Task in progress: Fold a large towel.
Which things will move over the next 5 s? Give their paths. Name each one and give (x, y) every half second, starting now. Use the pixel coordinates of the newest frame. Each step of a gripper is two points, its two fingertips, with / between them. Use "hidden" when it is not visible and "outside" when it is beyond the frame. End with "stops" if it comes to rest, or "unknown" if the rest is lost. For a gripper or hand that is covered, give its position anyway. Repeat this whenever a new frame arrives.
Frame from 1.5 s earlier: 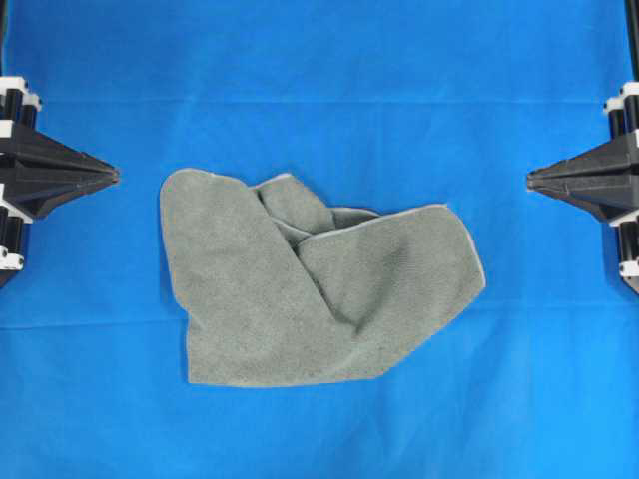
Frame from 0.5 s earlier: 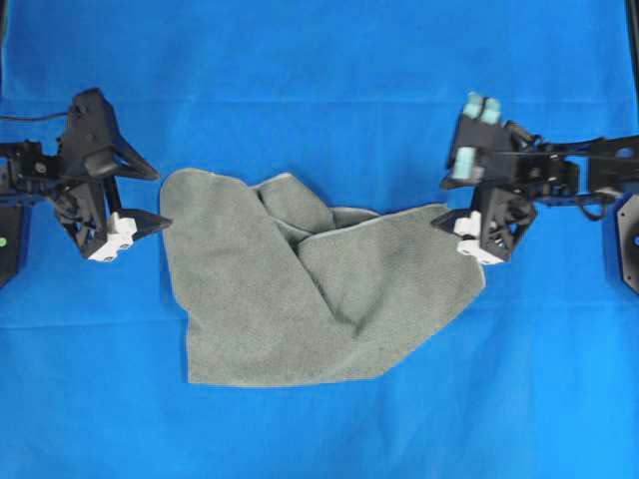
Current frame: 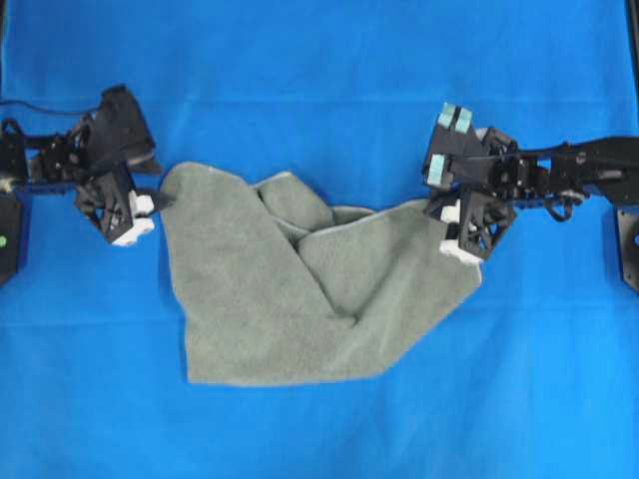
grey-green towel: (305, 278) (311, 209) (318, 140) (323, 71) (262, 37) (290, 121) (328, 170) (341, 157) (354, 144) (351, 188) (351, 209)
robot's left gripper: (159, 175)/(173, 213) (166, 179)/(169, 186) (125, 112)/(127, 122) outside outside outside outside (122, 8)/(127, 13) outside (164, 123)/(168, 130) (168, 230)/(170, 238)
robot's right gripper: (424, 228)/(433, 193) (432, 203)/(436, 185) (510, 133)/(514, 109) outside outside outside outside (555, 5)/outside outside (542, 114)/(553, 98) (523, 235)/(531, 221)

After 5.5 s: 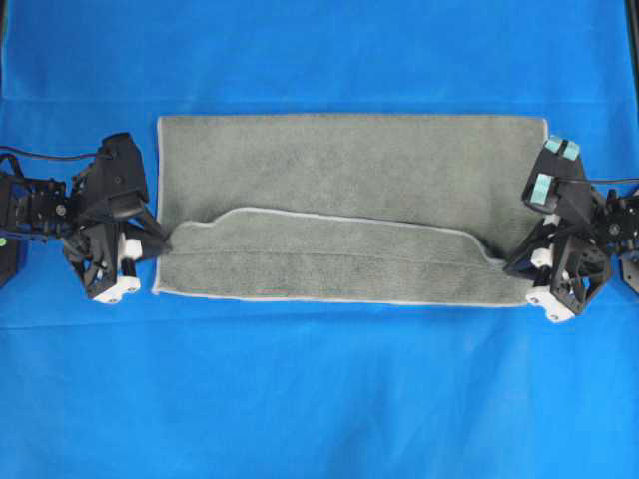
grey-green towel: (351, 209) (351, 209) (351, 209) (351, 209) (351, 209) (354, 204) (374, 169) (404, 115) (393, 148) (389, 188) (459, 208)
robot's left gripper: (170, 237)/(174, 254) (141, 252)/(142, 298) (139, 208)/(139, 256) (169, 124)/(182, 170) (187, 105)/(200, 146) (186, 136)/(187, 144) (184, 125)/(185, 135) (178, 151)/(177, 163) (258, 278)/(255, 292) (358, 370)/(355, 384) (507, 420)/(505, 434)
robot's right gripper: (503, 279)/(509, 263) (508, 309)/(523, 262) (499, 264)/(512, 211) (512, 143)/(548, 101) (499, 149)/(532, 109) (510, 135)/(522, 120) (547, 90)/(561, 71) (581, 33)/(595, 11) outside outside outside

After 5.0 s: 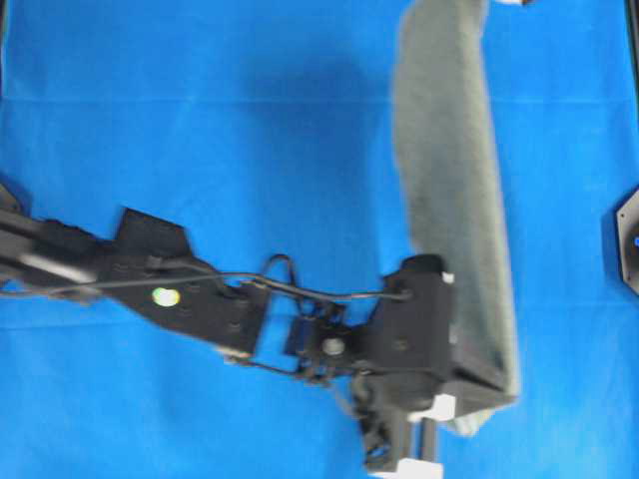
grey-green towel: (455, 208) (532, 219) (429, 232) (384, 231) (353, 231) (342, 235) (332, 237) (332, 237) (332, 237) (332, 237) (334, 221)
robot's left gripper: (498, 417)/(497, 432) (560, 439)/(560, 452) (398, 424)/(399, 435) (279, 401)/(280, 411) (281, 386)/(285, 436) (267, 366)/(270, 434) (259, 262)/(248, 337) (208, 53)/(228, 117) (228, 35)/(257, 83) (259, 41)/(285, 79) (271, 52)/(275, 59)
robot's right gripper: outside outside (386, 1)/outside (328, 11)/outside (305, 30)/outside (334, 52)/outside (479, 110)/(499, 39) (484, 96)/(514, 38) (422, 75)/(456, 33) (396, 85)/(426, 47) (405, 72)/(415, 57)

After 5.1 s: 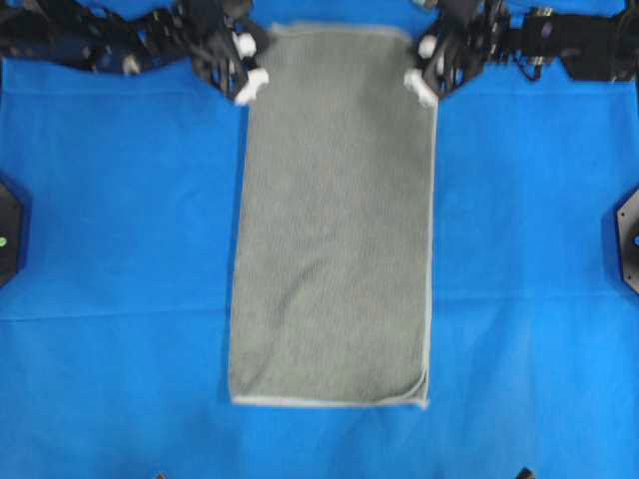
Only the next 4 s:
grey-green towel: (334, 217) (340, 181) (339, 228) (337, 268) (337, 270) (341, 274) stops
robot's left gripper: (271, 34)/(275, 41) outside (236, 195)/(236, 206) (235, 323)/(233, 333) (228, 327)/(221, 359) (227, 334)/(217, 374) (182, 302)/(163, 350) (76, 201)/(61, 253) unknown
robot's right gripper: (408, 57)/(419, 42) outside (444, 186)/(451, 163) (424, 300)/(429, 279) (421, 317)/(426, 294) (407, 378)/(412, 314) (454, 305)/(466, 229) (567, 190)/(587, 117) unknown

